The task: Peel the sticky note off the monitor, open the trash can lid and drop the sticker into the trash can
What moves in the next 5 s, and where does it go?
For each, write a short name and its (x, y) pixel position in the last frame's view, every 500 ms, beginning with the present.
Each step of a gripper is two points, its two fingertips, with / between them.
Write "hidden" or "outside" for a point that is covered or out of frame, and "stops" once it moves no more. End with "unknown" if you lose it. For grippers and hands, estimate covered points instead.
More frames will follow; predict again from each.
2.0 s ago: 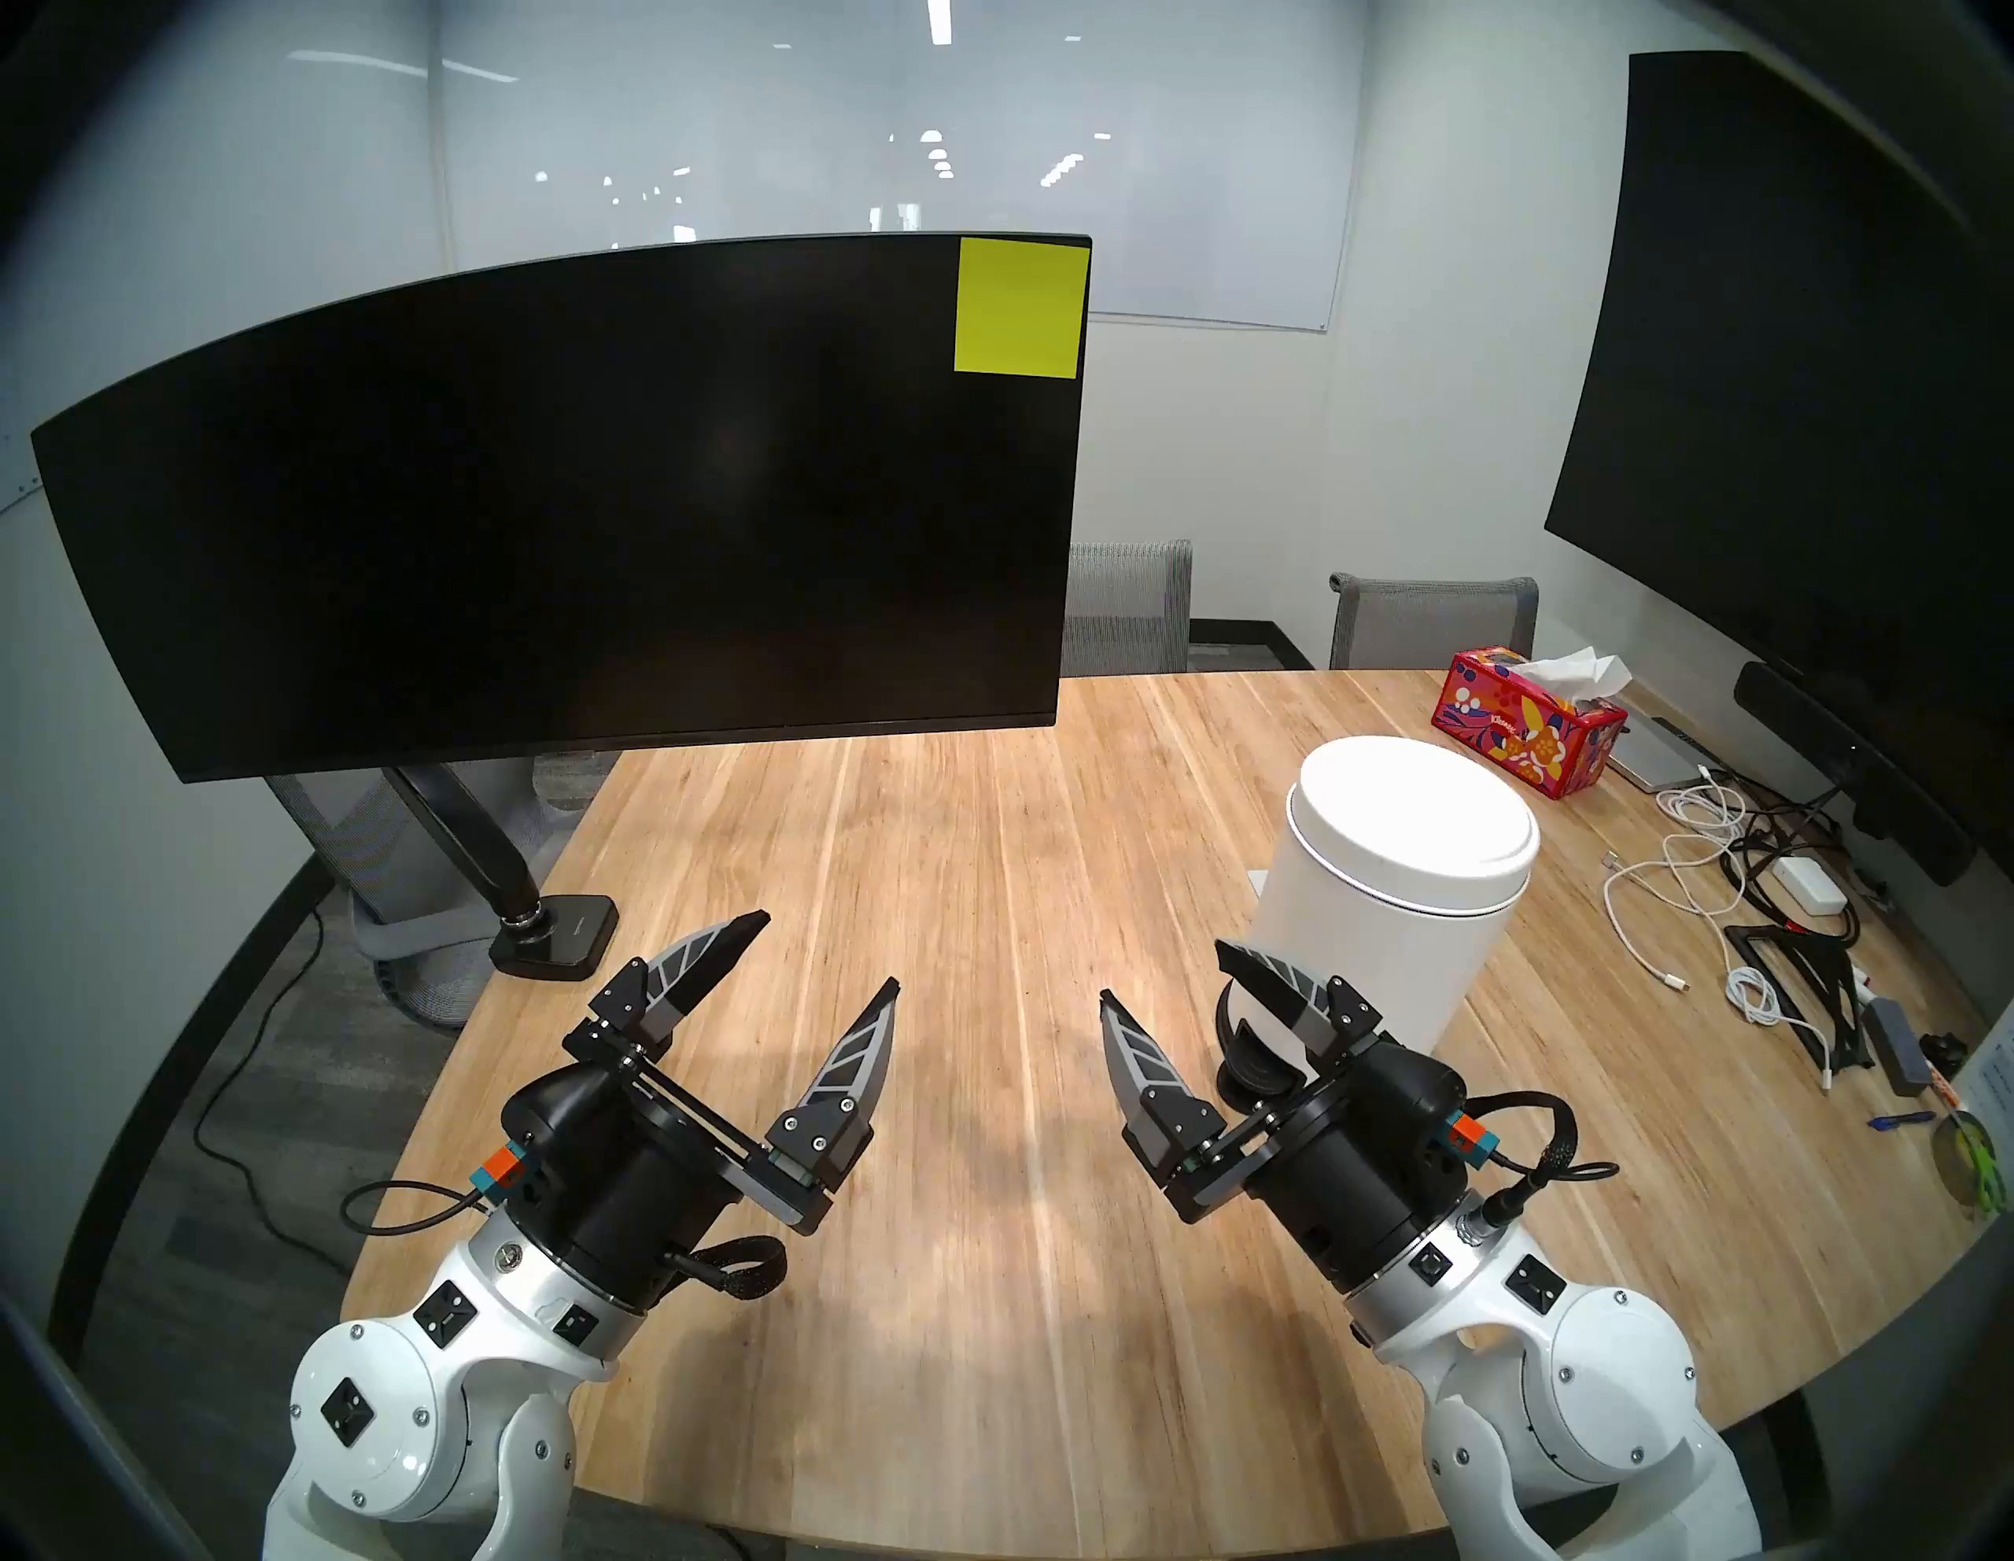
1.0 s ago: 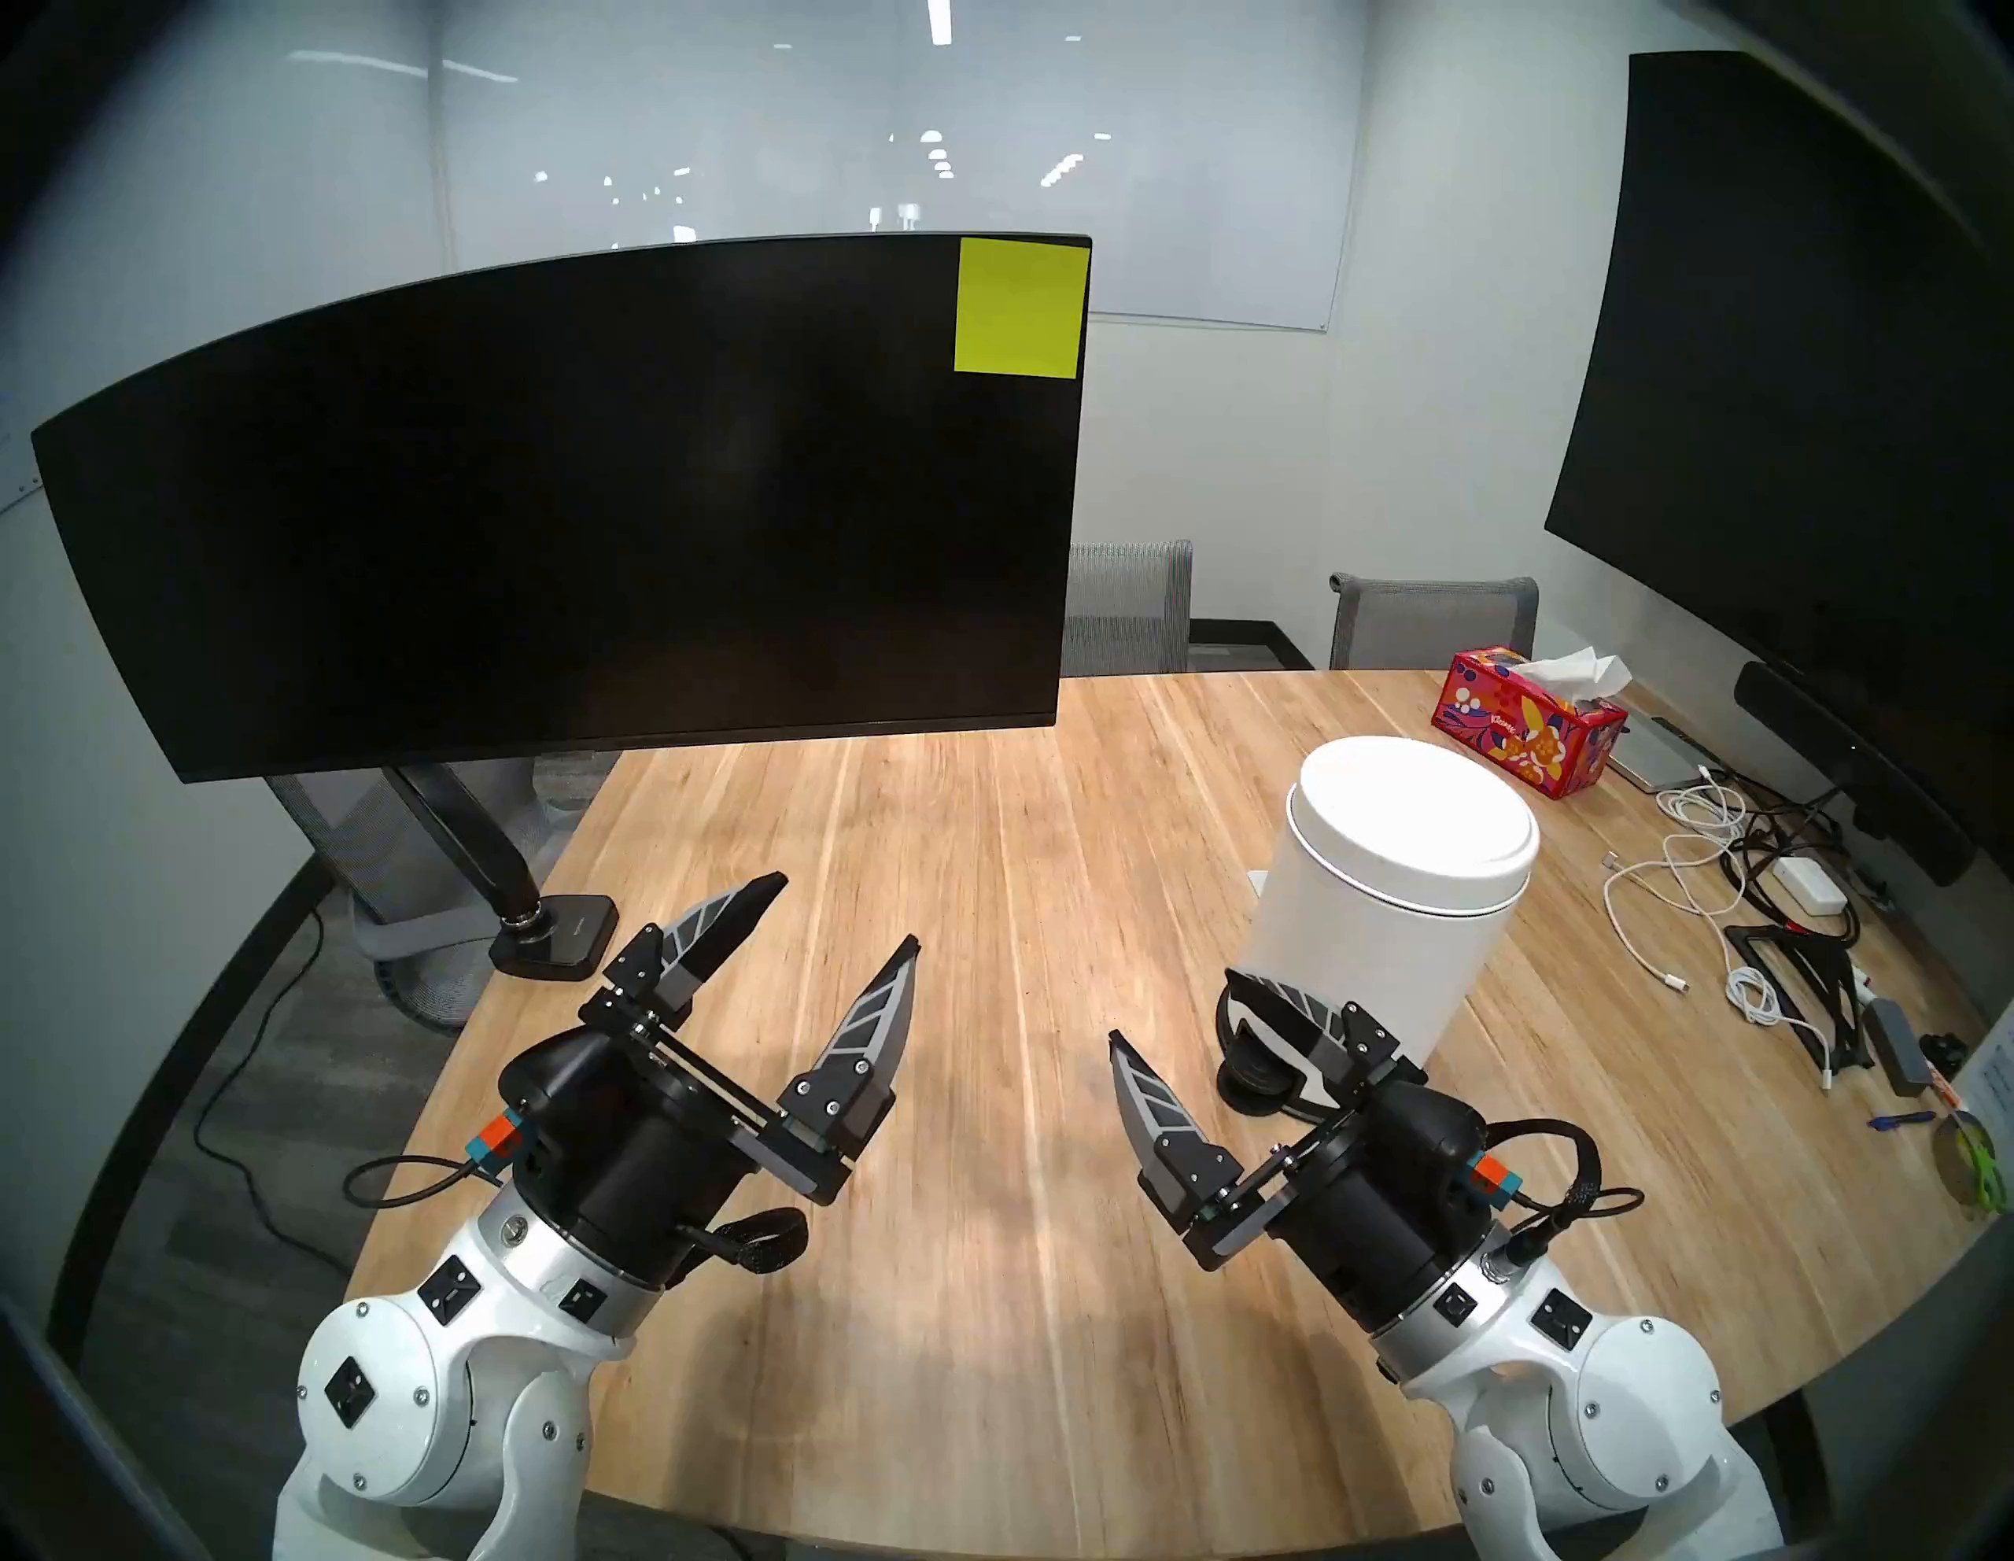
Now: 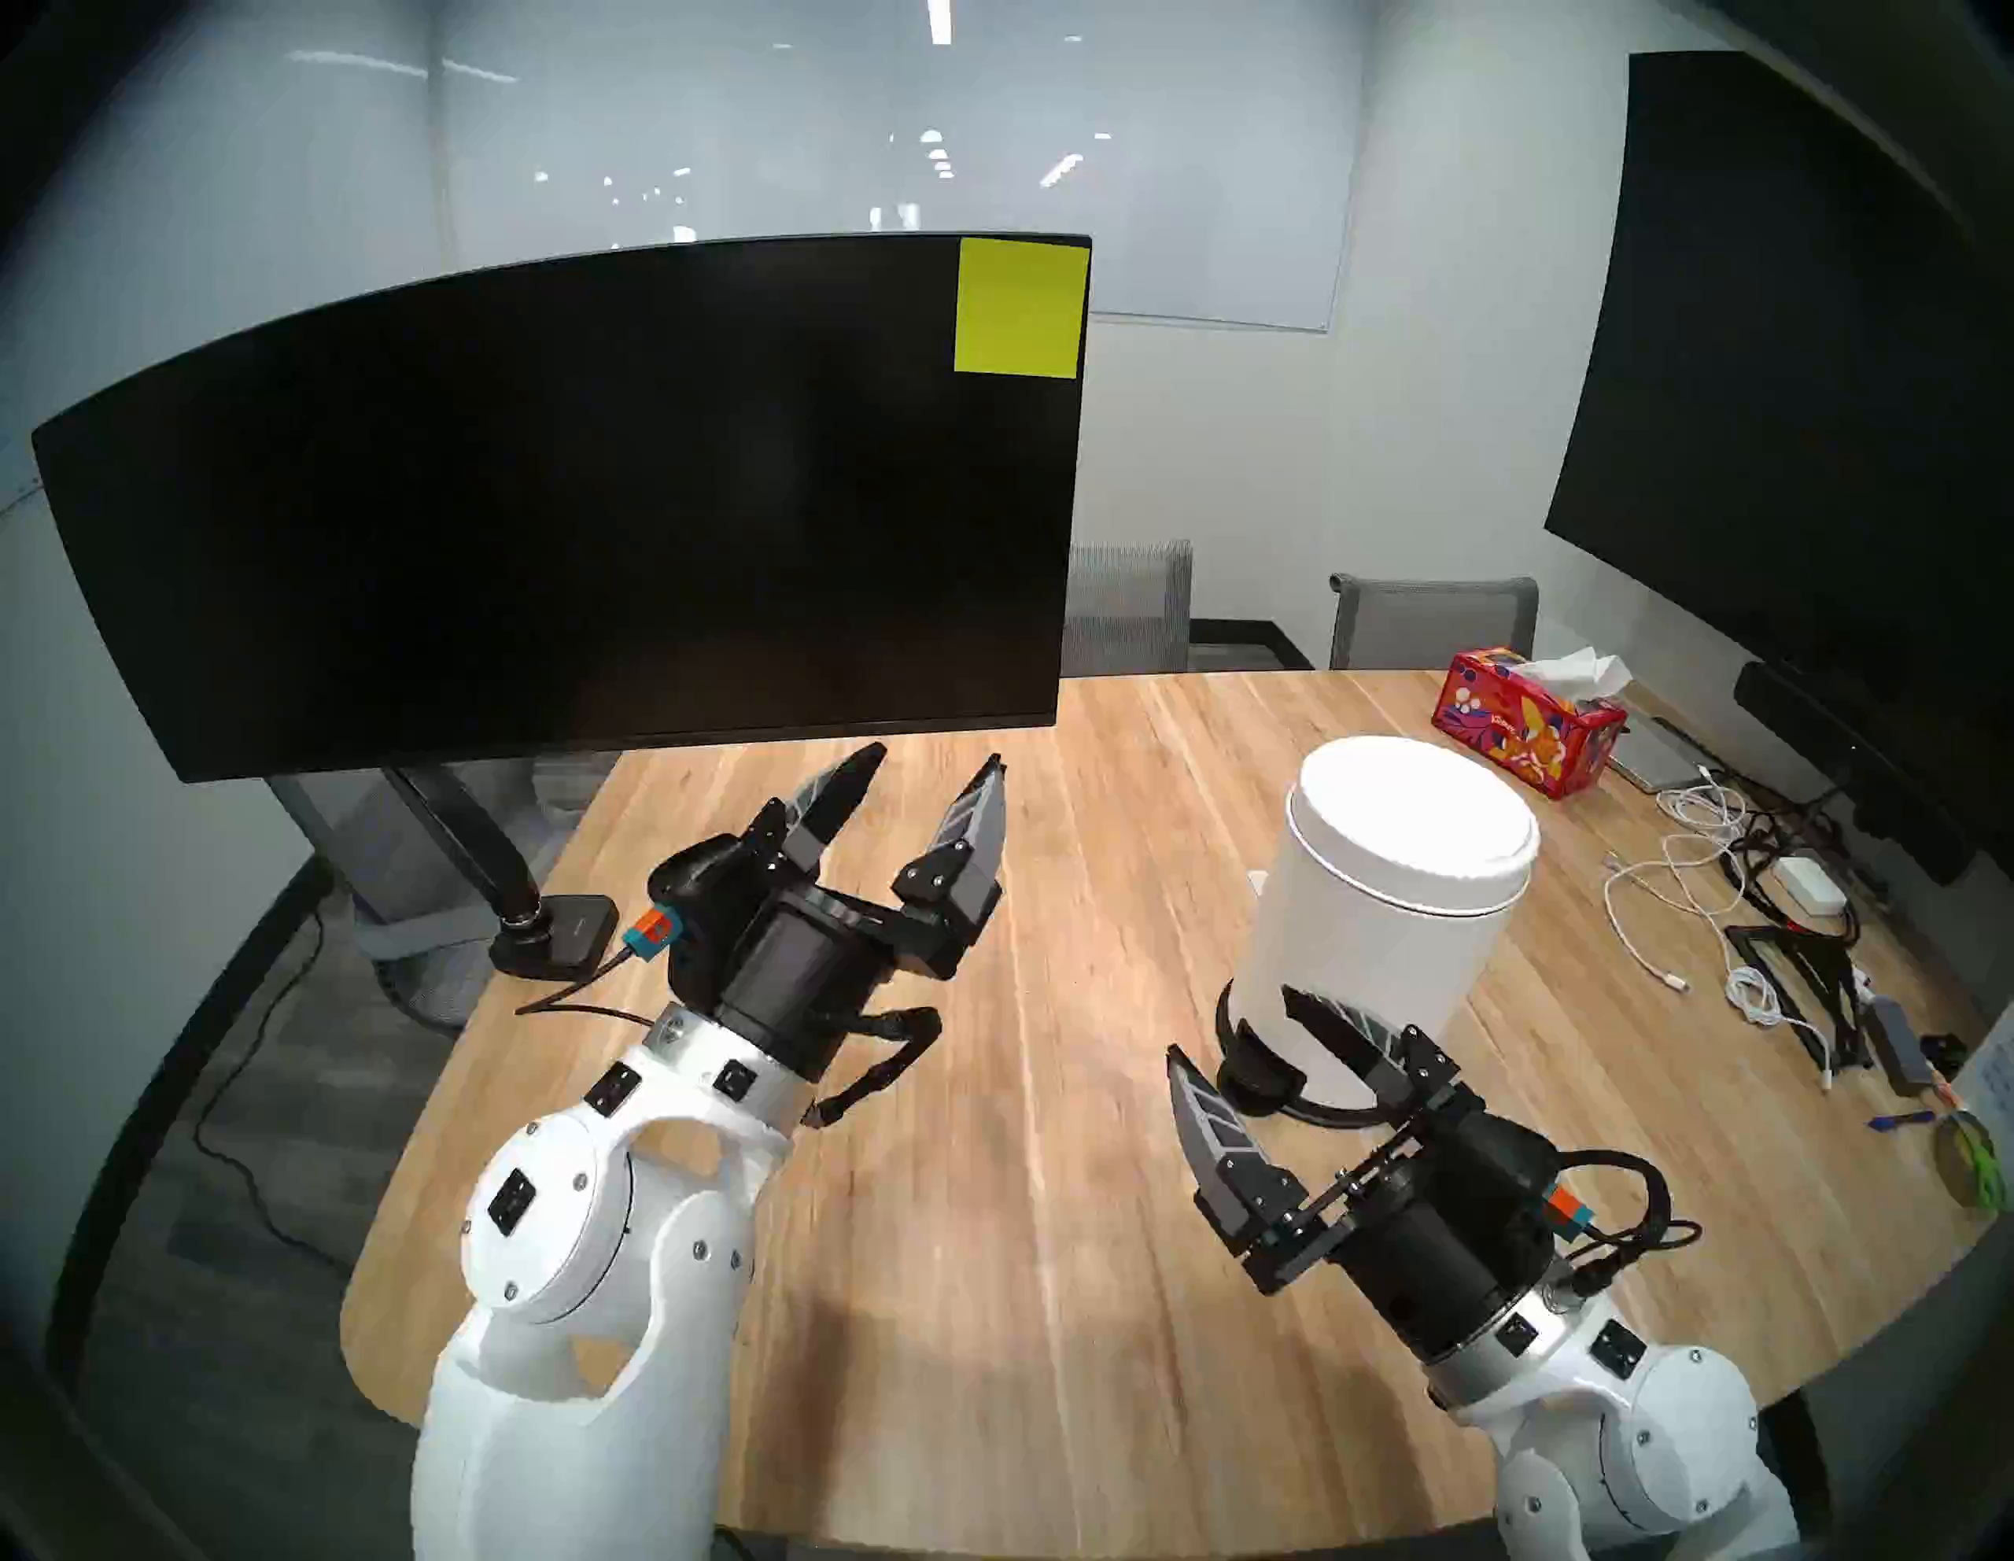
robot's left gripper: (885, 741)/(995, 754) (885, 670)/(990, 669) (914, 622)/(1016, 613) (962, 561)/(1063, 546) (986, 440)/(1088, 406) (980, 412)/(1065, 359) (1000, 350)/(1076, 285) (1008, 286)/(1077, 218) (1070, 240)/(1072, 238) (1070, 305)/(1074, 302) (998, 388)/(1065, 335)
robot's right gripper: (1280, 989)/(1174, 1052) (1287, 990)/(1182, 1053) (1287, 987)/(1183, 1050) (1295, 986)/(1192, 1047) (1305, 974)/(1202, 1034) (1308, 961)/(1206, 1021) (1322, 960)/(1219, 1020) (1319, 959)/(1217, 1021) (1325, 952)/(1224, 1014) (1325, 936)/(1223, 998) (1326, 934)/(1225, 993)

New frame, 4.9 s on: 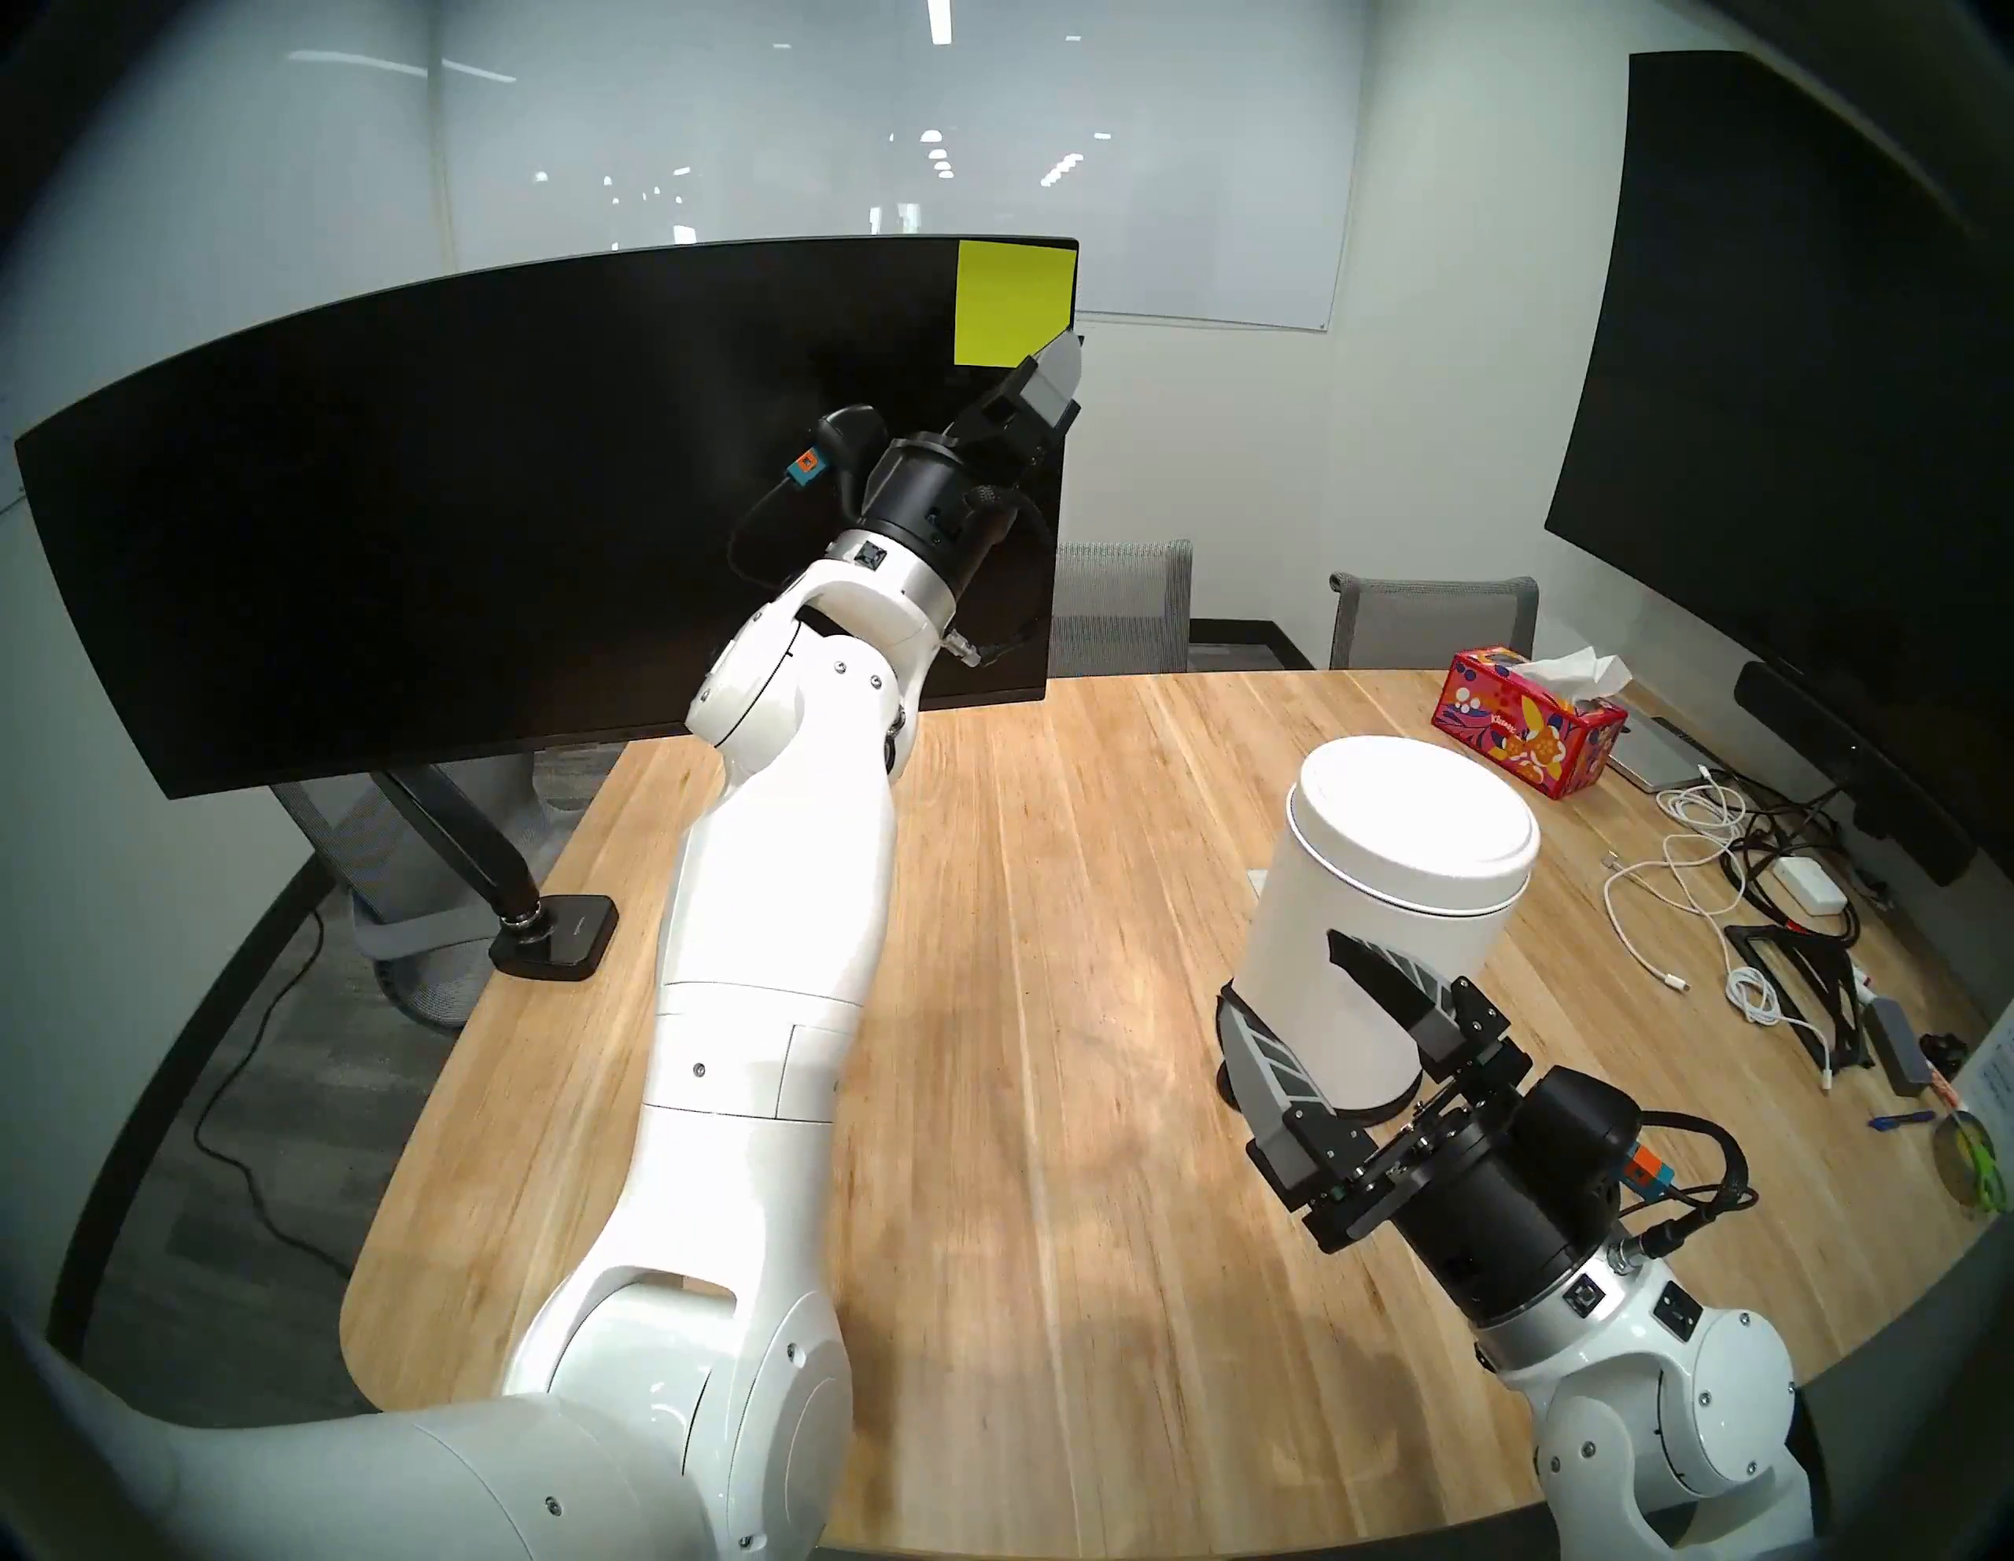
yellow sticky note: (1013, 305) (1016, 299) (1018, 293) (1020, 287) (1022, 282) (1046, 281) (1079, 309) (1085, 440) (1070, 585) (1060, 738) (1013, 809)
robot's left gripper: (1008, 373)/(1076, 318) (987, 352)/(1053, 298) (1002, 320)/(1070, 264) (1036, 302)/(1048, 294) (1037, 284)/(1040, 282) (1060, 286)/(1063, 284) (1091, 352)/(1094, 350) (1065, 500)/(1069, 500) (1058, 650)/(1062, 652) (1030, 793)/(1034, 795) (988, 860)/(992, 863)
robot's right gripper: (1325, 934)/(1224, 994) (1327, 931)/(1227, 988) (1328, 932)/(1227, 990) (1332, 939)/(1232, 1000) (1336, 943)/(1235, 1005) (1328, 939)/(1227, 1002) (1324, 934)/(1223, 996) (1284, 960)/(1186, 1024) (1260, 1011)/(1168, 1075) (1234, 1089)/(1160, 1146) (1192, 1150)/(1188, 1152)

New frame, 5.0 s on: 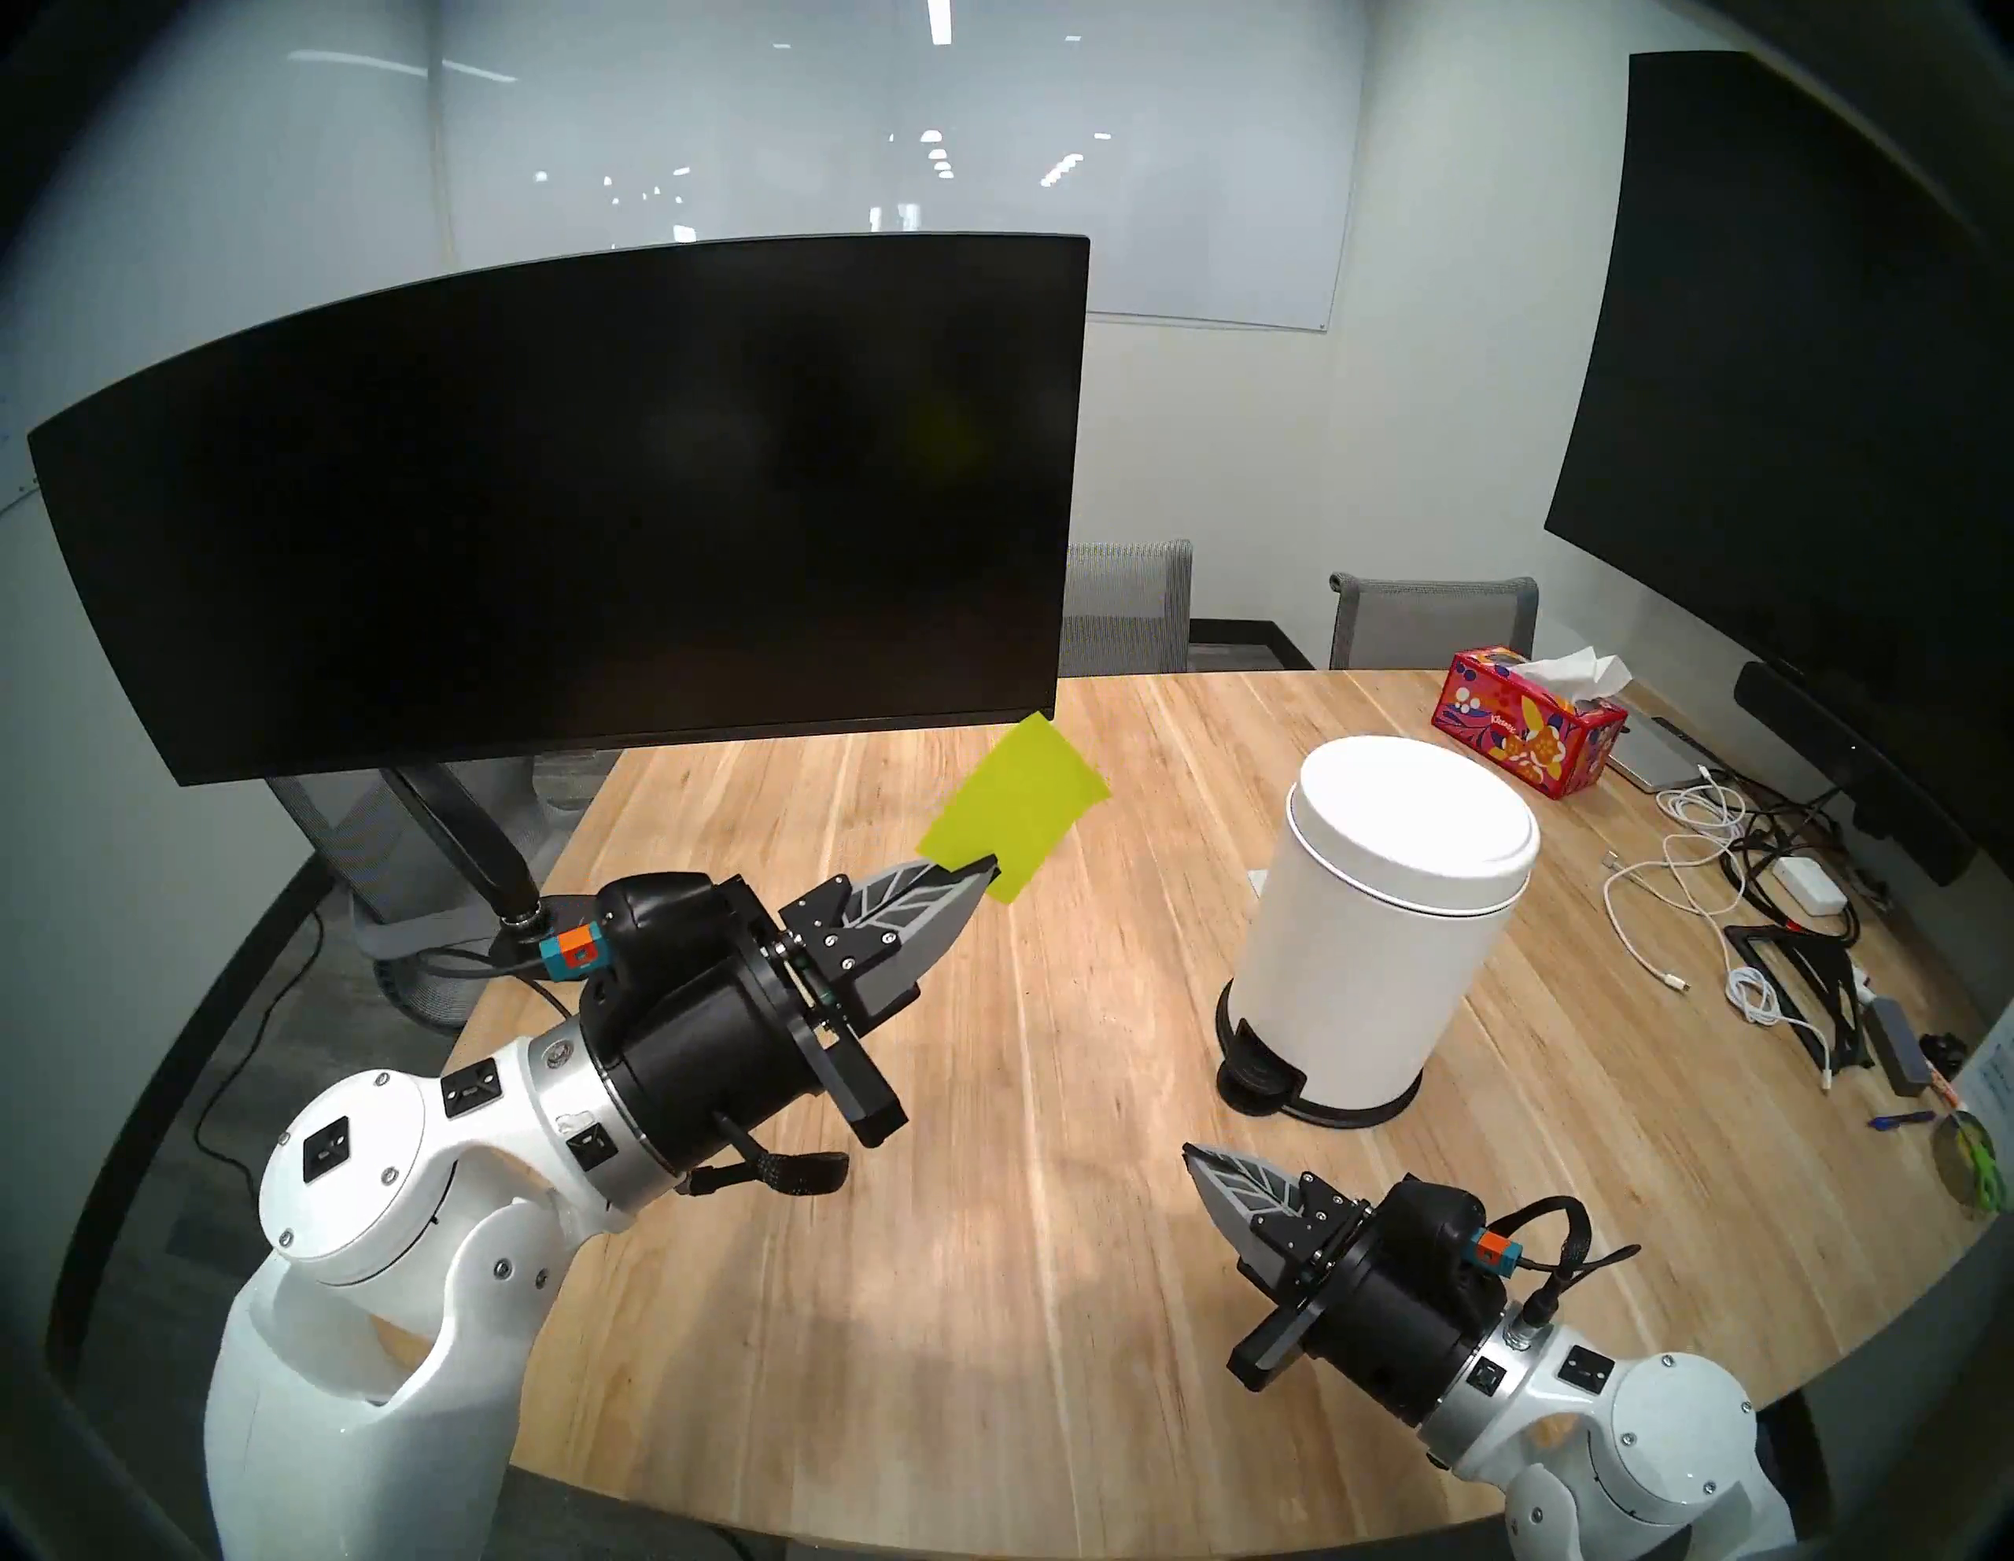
yellow sticky note: (1013, 809) (1048, 875) (1067, 850) (1094, 827) (1095, 801) (1098, 790) (1102, 788) (1098, 784) (1132, 786) (1217, 788) (1314, 789)
white pedal trash can with lid: (1378, 925) (1378, 925) (1378, 925) (1378, 925) (1378, 925) (1378, 925) (1378, 925) (1378, 925) (1399, 886) (1406, 873) (1409, 868)
robot's left gripper: (988, 860)/(992, 863) (1023, 923)/(1027, 927) (1044, 896)/(1047, 900) (1078, 878)/(1082, 881) (1066, 840)/(1069, 843) (1069, 832)/(1072, 835) (1078, 838)/(1082, 841) (1067, 833)/(1071, 836) (1104, 836)/(1107, 840) (1185, 846)/(1189, 850) (1279, 820)/(1283, 823)
robot's right gripper: (1192, 1150)/(1188, 1152) (1255, 1151)/(1251, 1154) (1239, 1175)/(1236, 1176) (1269, 1137)/(1266, 1138) (1252, 1105)/(1250, 1106) (1238, 1059)/(1235, 1060) (1245, 1059)/(1242, 1060) (1242, 1069)/(1238, 1070) (1242, 1077)/(1239, 1078) (1249, 1085)/(1246, 1086) (1265, 1085)/(1262, 1086)

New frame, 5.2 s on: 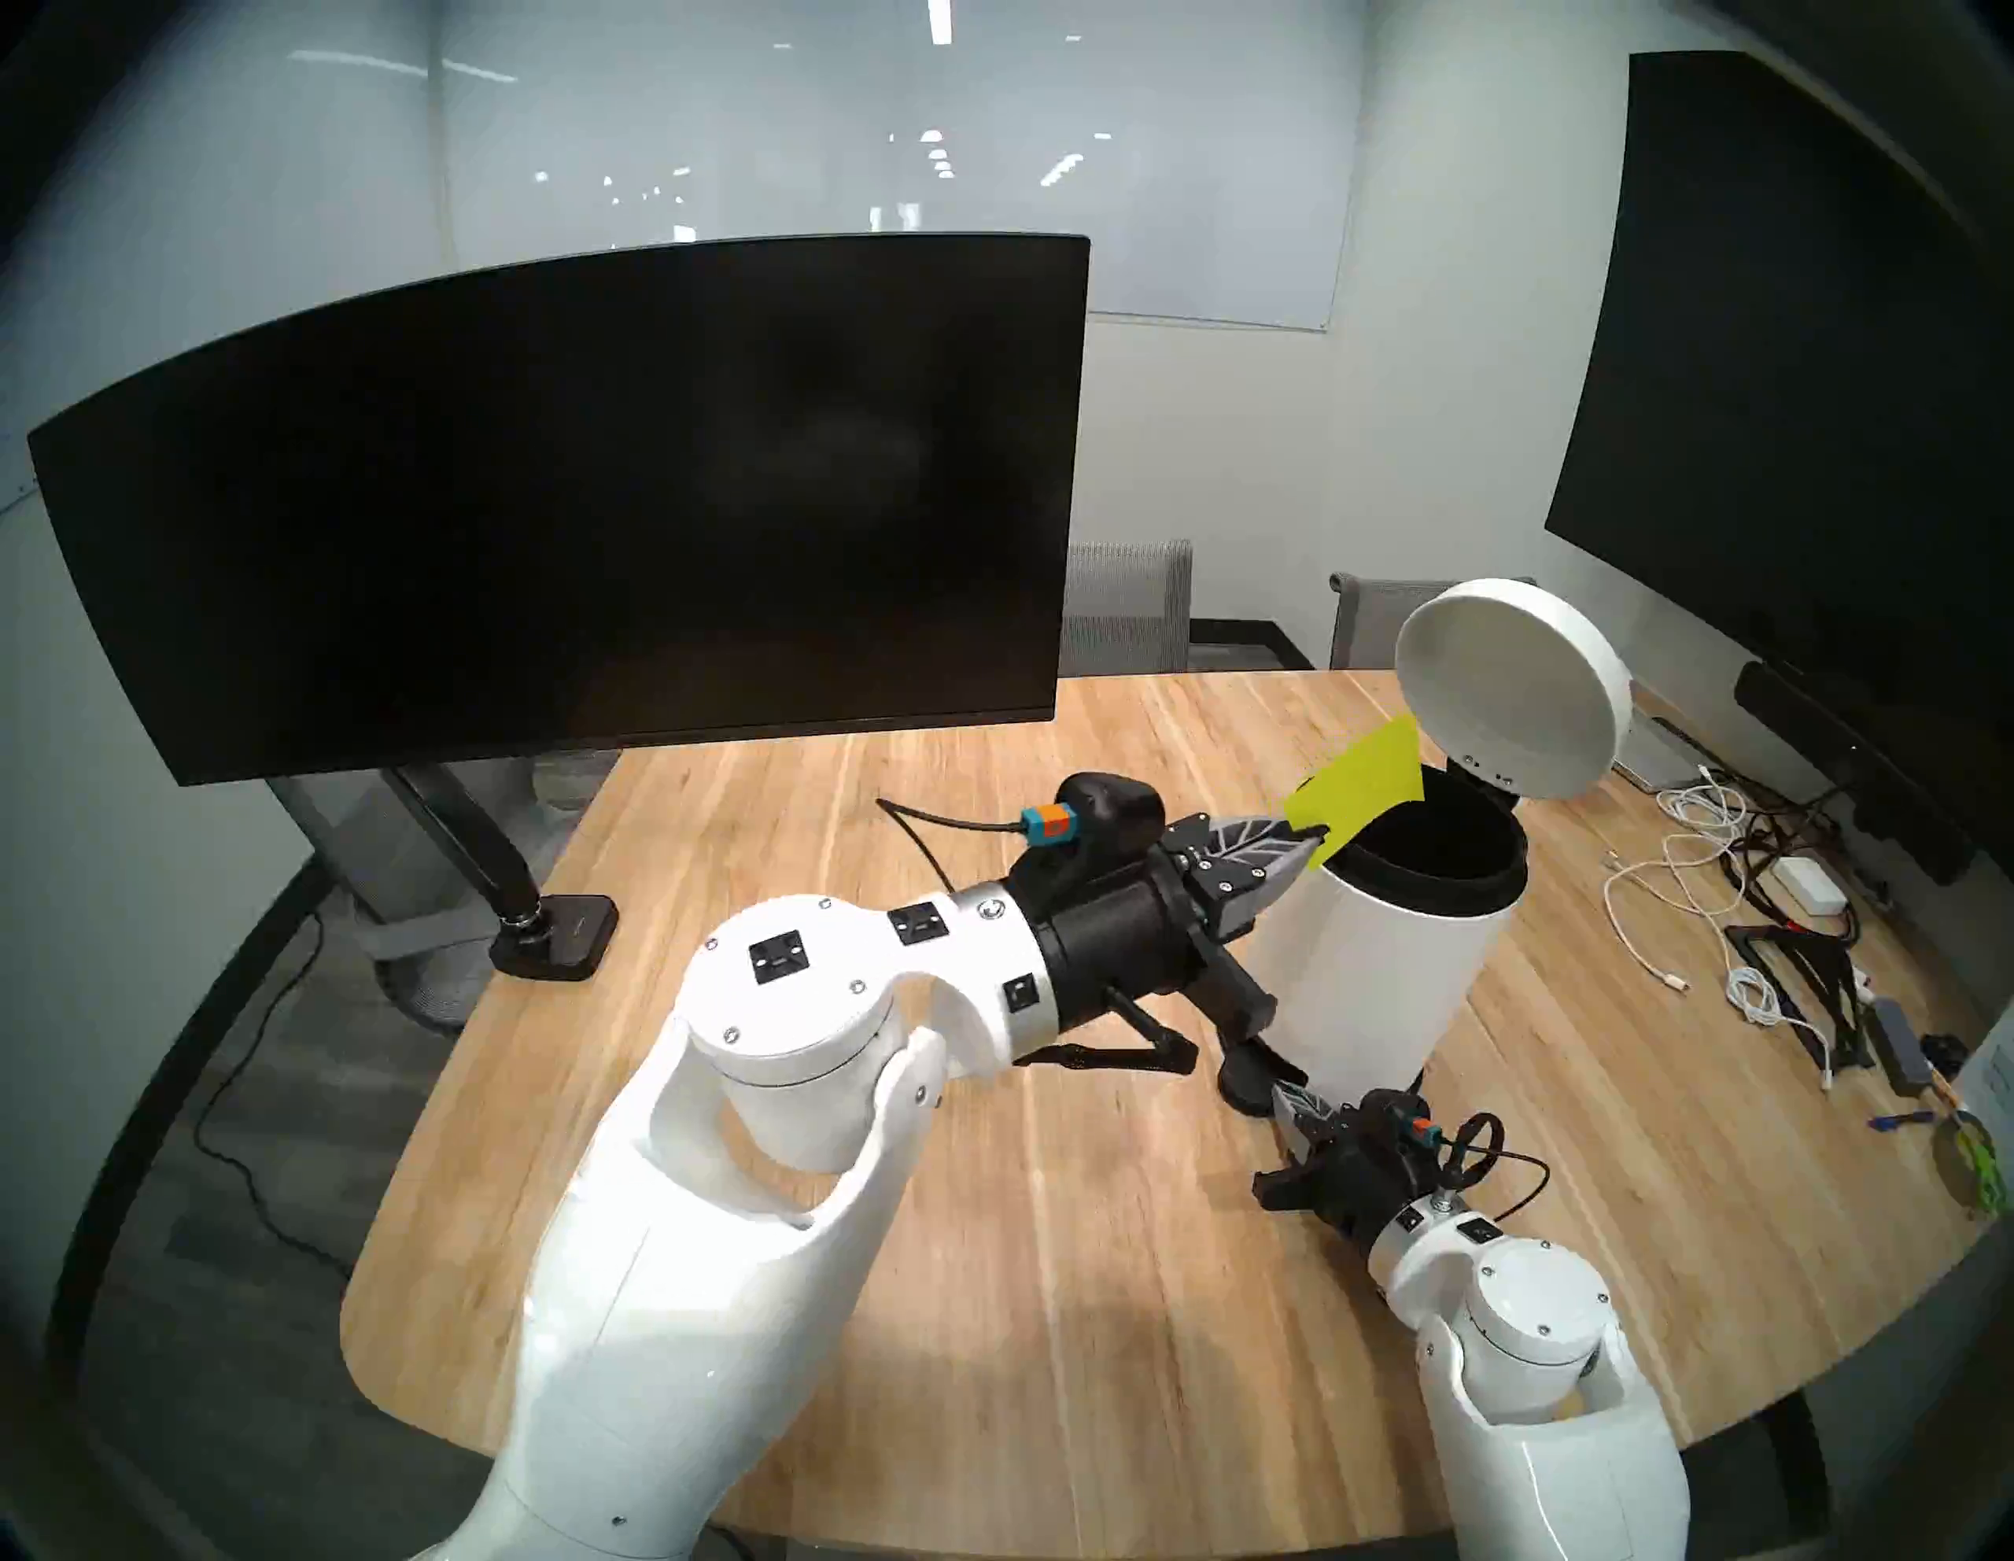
yellow sticky note: (1353, 790) (1411, 774) (1415, 751) (1430, 734) (1457, 718) (1457, 718) hidden hidden hidden hidden hidden
robot's left gripper: (1321, 828)/(1325, 831) (1385, 800)/(1389, 803) (1375, 774)/(1378, 777) (1404, 757)/(1407, 759) (1430, 737)/(1432, 739) (1415, 743)/(1424, 752) (1395, 755)/(1418, 779) (1352, 698)/(1432, 782) (1269, 685)/(1355, 771) (1164, 634)/(1269, 720) (1089, 694)/(1198, 786)
robot's right gripper: (1274, 1085)/(1271, 1086) (1282, 1090)/(1279, 1090) (1279, 1086)/(1276, 1086) (1276, 1079)/(1273, 1080) (1272, 1072)/(1270, 1072) (1268, 1066)/(1265, 1067) (1260, 1063)/(1258, 1063) (1254, 1059)/(1251, 1060) (1243, 1058)/(1240, 1059) (1212, 1053)/(1209, 1055) (1176, 1020)/(1173, 1021)

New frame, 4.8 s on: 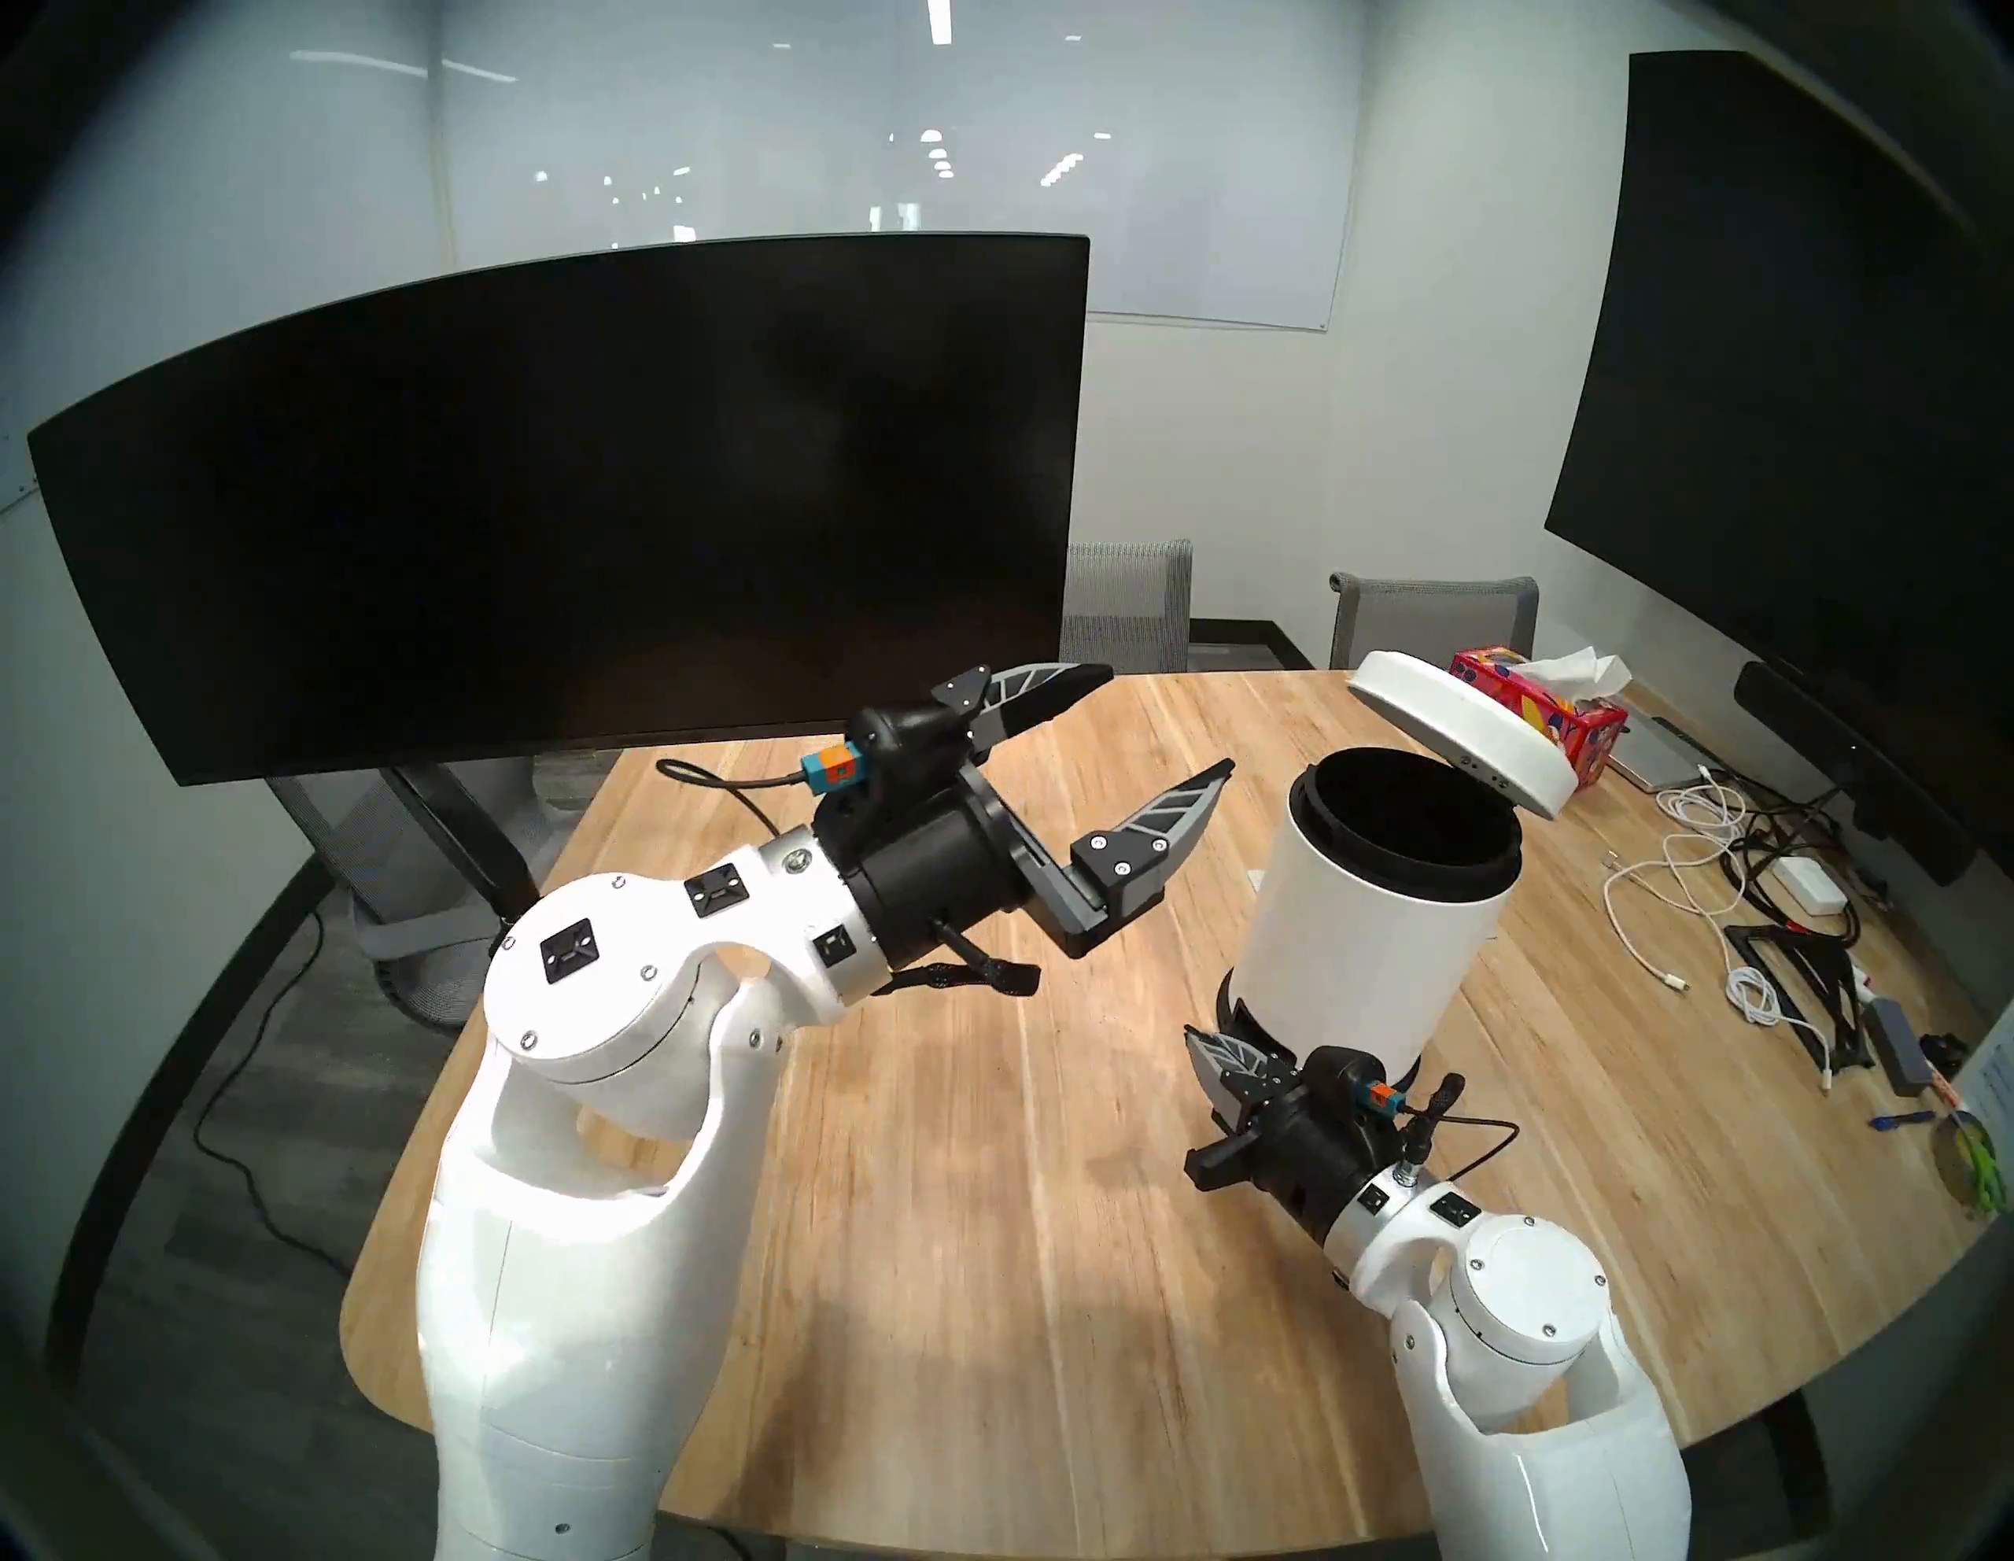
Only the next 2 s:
robot's left gripper: (1119, 668)/(1227, 759) (1055, 753)/(1164, 849) (970, 820)/(1079, 917) (885, 864)/(1004, 956) (843, 905)/(979, 996)
robot's right gripper: (1190, 1033)/(1186, 1034) (1167, 1012)/(1164, 1013) (1181, 1008)/(1177, 1011) (1228, 1043)/(1224, 1045) (1258, 1051)/(1253, 1053)

